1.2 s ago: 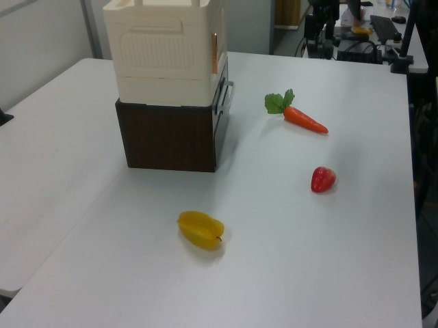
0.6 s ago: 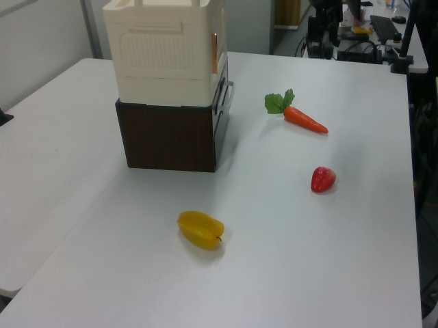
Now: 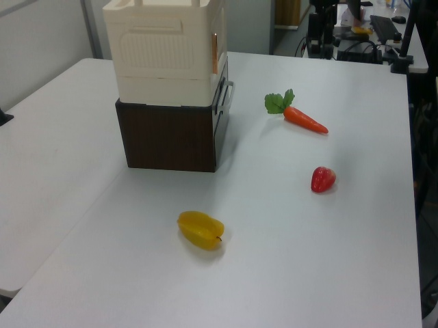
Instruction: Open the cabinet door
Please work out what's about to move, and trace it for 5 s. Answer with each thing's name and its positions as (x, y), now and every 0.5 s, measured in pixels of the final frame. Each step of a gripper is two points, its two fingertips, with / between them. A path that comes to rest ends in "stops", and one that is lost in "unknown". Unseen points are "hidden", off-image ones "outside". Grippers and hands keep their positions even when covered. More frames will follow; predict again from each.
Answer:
cream cabinet door with copper handle: (218, 39) (218, 39) (218, 39) (218, 39) (218, 39) (218, 39) (218, 39) (220, 39) (234, 38) (259, 32) (266, 24)
gripper: (327, 45)/(316, 55) (309, 44)/(298, 50) (280, 44)/(273, 50) (248, 45)/(244, 54) (229, 47)/(225, 57) (219, 57)/(217, 62) (216, 60)/(216, 62) (218, 60)/(217, 62) (246, 57)/(245, 59) (301, 44)/(300, 45) (326, 31)/(318, 42)

